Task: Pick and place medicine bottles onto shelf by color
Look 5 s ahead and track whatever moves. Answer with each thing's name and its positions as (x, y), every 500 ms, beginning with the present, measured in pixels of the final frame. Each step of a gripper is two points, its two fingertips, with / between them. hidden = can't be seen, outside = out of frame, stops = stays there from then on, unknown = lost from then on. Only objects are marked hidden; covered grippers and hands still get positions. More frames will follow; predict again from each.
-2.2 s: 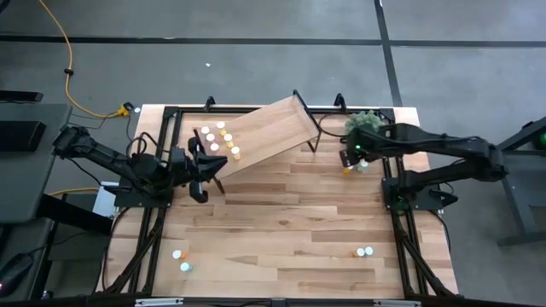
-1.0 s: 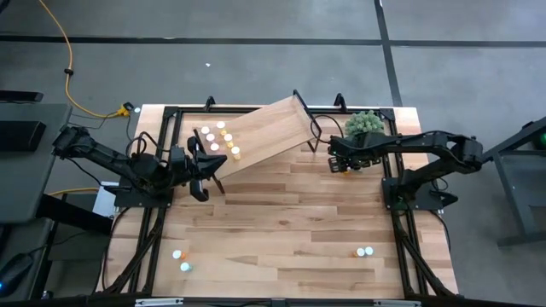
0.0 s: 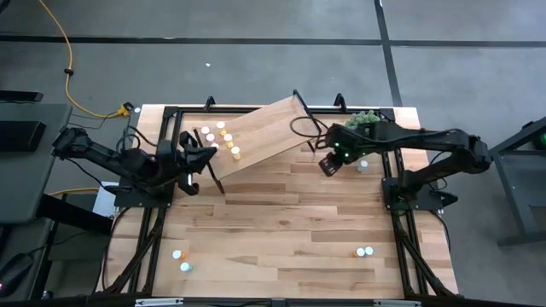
orange medicine bottle: hidden (280, 142) hidden hidden hidden hidden (295, 130) stops
robot's left gripper: (216, 150)/(216, 150) (208, 138)/(208, 138) (215, 143)/(215, 143) (216, 144)/(216, 144) stops
robot's right gripper: (327, 163)/(332, 160) (283, 142)/(287, 137) (262, 145)/(266, 140) (291, 138)/(295, 134) (295, 133)/(300, 129) (289, 133)/(297, 126) (285, 128)/(293, 117) (304, 135)/(311, 125) (298, 139)/(307, 131) (289, 136)/(298, 127) (289, 133)/(297, 127)

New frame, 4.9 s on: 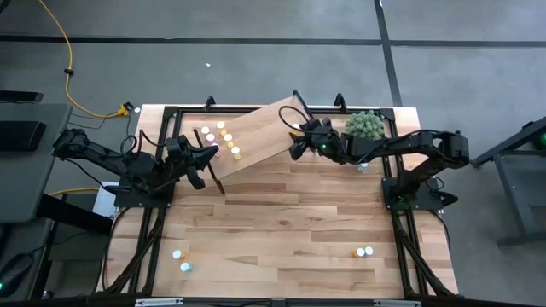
orange medicine bottle: (295, 130) (295, 130) (276, 128) (250, 123) (236, 121) stops
robot's left gripper: (218, 147)/(218, 147) (219, 149)/(219, 149) (202, 138)/(202, 138) stops
robot's right gripper: (289, 133)/(298, 126) (291, 132)/(296, 128) (272, 128)/(275, 124) (235, 128)/(237, 124) (234, 125)/(235, 120) (231, 126)/(232, 122) (232, 127)/(233, 123) (234, 124)/(235, 120) (232, 129)/(234, 123) (232, 131)/(234, 121) (250, 130)/(253, 120)

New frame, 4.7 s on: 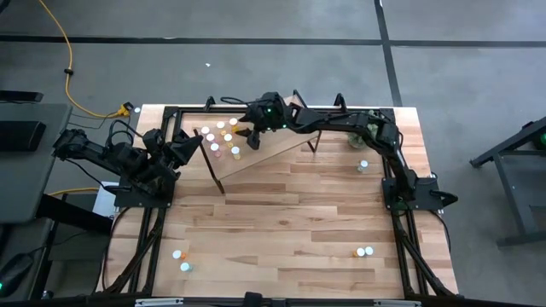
robot's left gripper: (201, 137)/(201, 137) (202, 138)/(202, 138) (213, 147)/(213, 147) (221, 162)/(221, 162) (219, 167)/(219, 167) (219, 166)/(219, 166) (219, 165)/(219, 165) (219, 161)/(219, 161) stops
robot's right gripper: (236, 132)/(239, 121) (268, 130)/(270, 119) (309, 150)/(312, 139) (323, 160)/(323, 146) (321, 160)/(320, 148) (347, 173)/(358, 171) (353, 175)/(365, 177) (356, 168)/(368, 172) (357, 167)/(368, 170) (360, 168)/(366, 169) (350, 171)/(355, 171)

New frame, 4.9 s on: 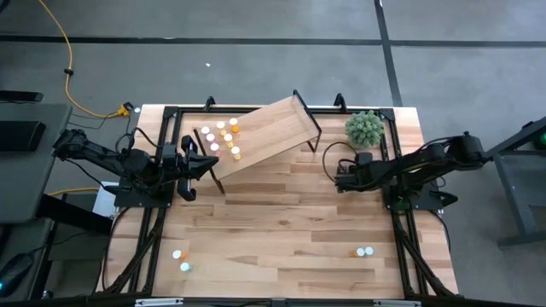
green medicine bottle: hidden (317, 187) (304, 172) hidden hidden hidden hidden hidden hidden (296, 132) (296, 132)
robot's right gripper: (355, 170)/(359, 170) (324, 193)/(327, 190) (294, 180)/(297, 176) (282, 149)/(285, 146) (289, 139)/(293, 137) (292, 137)/(297, 136) (291, 137)/(298, 134) (292, 141)/(302, 135) (305, 167)/(314, 158) (299, 154)/(306, 144) (296, 140)/(303, 131)

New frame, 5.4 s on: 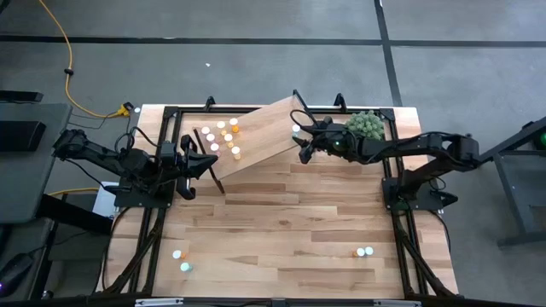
green medicine bottle: (296, 132) (296, 132) (296, 132) (294, 134) (289, 139) (274, 133) (258, 125) (248, 121) stops
robot's right gripper: (292, 138)/(299, 129) (290, 135)/(298, 126) (291, 133)/(296, 127) (291, 135)/(293, 132) (288, 141)/(291, 137) (263, 128)/(265, 123) (245, 122)/(247, 118) stops

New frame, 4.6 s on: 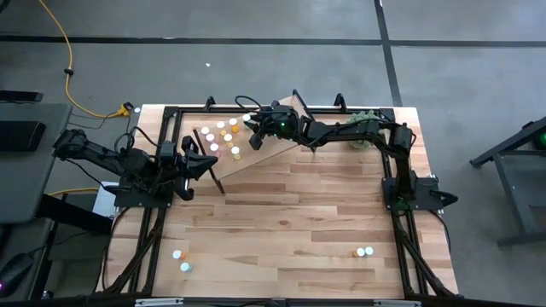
robot's right gripper: (245, 123)/(247, 119) (243, 125)/(248, 117) (248, 128)/(254, 120) (284, 145)/(288, 136) (324, 166)/(324, 155) (325, 167)/(325, 154) (323, 182)/(323, 170) (360, 251)/(360, 240) (359, 261)/(359, 249) (357, 257)/(357, 245) (361, 286)/(364, 274)

